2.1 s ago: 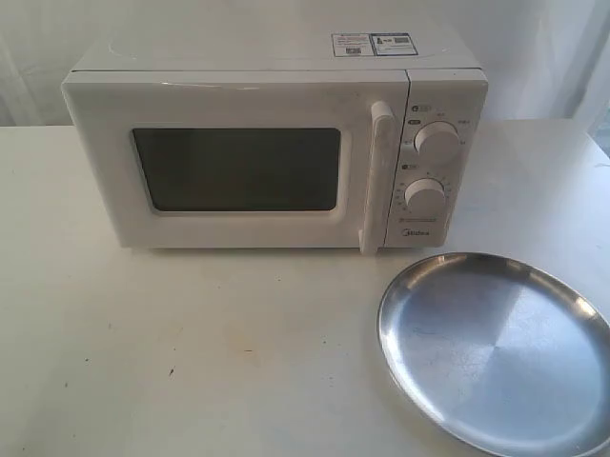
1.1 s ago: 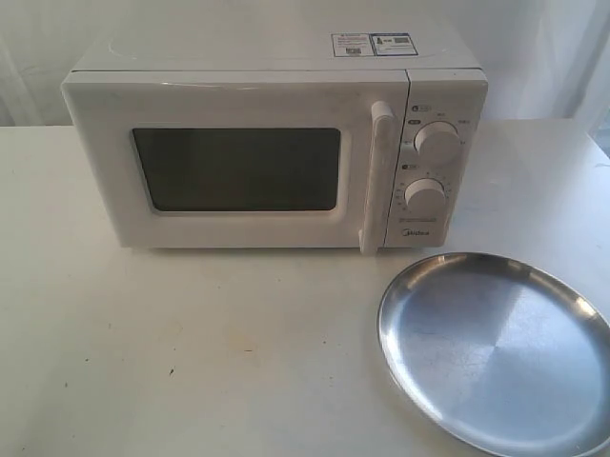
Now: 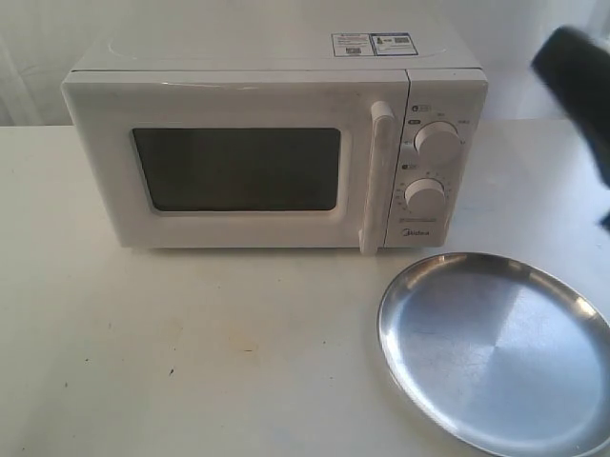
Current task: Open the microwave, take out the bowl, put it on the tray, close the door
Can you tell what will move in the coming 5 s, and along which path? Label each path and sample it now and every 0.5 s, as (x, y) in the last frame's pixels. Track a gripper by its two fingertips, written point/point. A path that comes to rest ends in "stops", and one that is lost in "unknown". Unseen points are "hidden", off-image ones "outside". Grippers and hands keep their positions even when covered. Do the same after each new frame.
robot's right gripper: (533, 46)/(533, 46) (402, 198)/(402, 198) (415, 199)/(415, 199) (400, 221)/(402, 216) (380, 207)/(395, 179) (357, 203)/(374, 177) (367, 212)/(371, 206) (363, 216)/(366, 212) (311, 258)/(311, 258) (314, 262)/(314, 262) (371, 217)/(371, 217)

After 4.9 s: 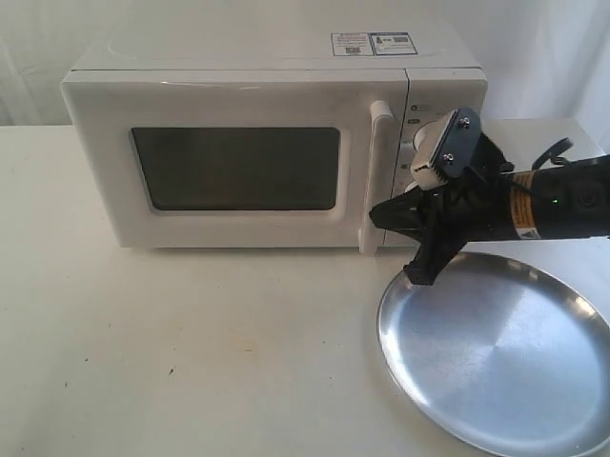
white microwave door: (239, 161) (239, 161) (239, 161) (239, 161) (238, 170) (235, 188) (228, 202) (223, 207) (213, 217) (204, 231) (199, 237)
robot's right gripper: (367, 218)/(367, 217) (364, 245)/(385, 211) (362, 213)/(387, 182) (350, 217)/(367, 192) (348, 220)/(353, 209) (332, 269)/(333, 257) (306, 294)/(310, 281) (277, 333)/(297, 285) (248, 372)/(277, 316) (264, 344)/(298, 282) (392, 275)/(392, 275)

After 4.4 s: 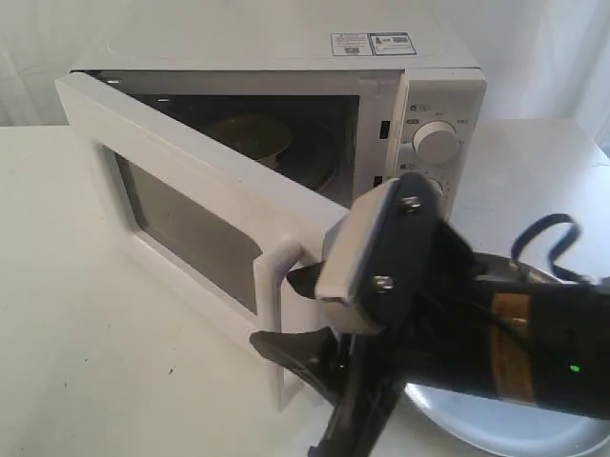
white microwave door: (205, 229) (200, 236) (195, 242) (123, 262) (67, 271) (61, 269) stops
cream bowl: (246, 147) (246, 147) (246, 147) (246, 147) (246, 147) (246, 147) (246, 147) (248, 143) (235, 131) (393, 268) (472, 338)
robot's right gripper: (251, 348)/(286, 284) (355, 310)/(355, 309) (357, 248)/(357, 247) (252, 325)/(252, 325) (269, 203)/(269, 203) (234, 198)/(243, 178) (222, 200)/(241, 159) (230, 191)/(246, 156) (226, 185)/(227, 182) (299, 311)/(302, 307) (436, 390)/(438, 387)

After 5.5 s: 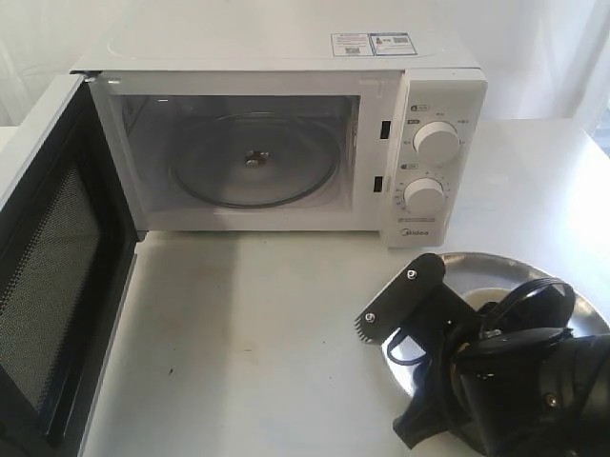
white microwave door: (61, 269) (61, 269) (61, 269) (61, 269) (63, 270) (74, 273) (125, 263) (210, 218) (232, 197) (239, 168) (239, 161)
robot's right gripper: (443, 375)/(481, 337) (155, 347)/(156, 345) outside outside outside outside outside (27, 114)/(27, 114) (208, 152)/(208, 152) (332, 156)/(332, 156) (330, 151)/(330, 151)

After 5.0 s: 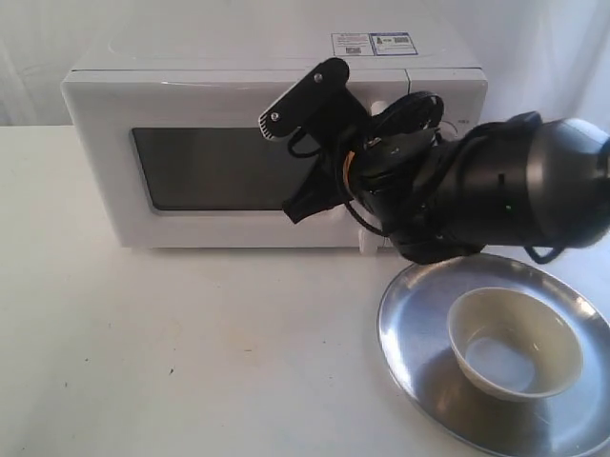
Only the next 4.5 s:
robot's right gripper: (330, 151)/(330, 151) (258, 232)/(258, 232) (322, 184)/(322, 183) (544, 183)/(544, 183) outside outside outside outside stops

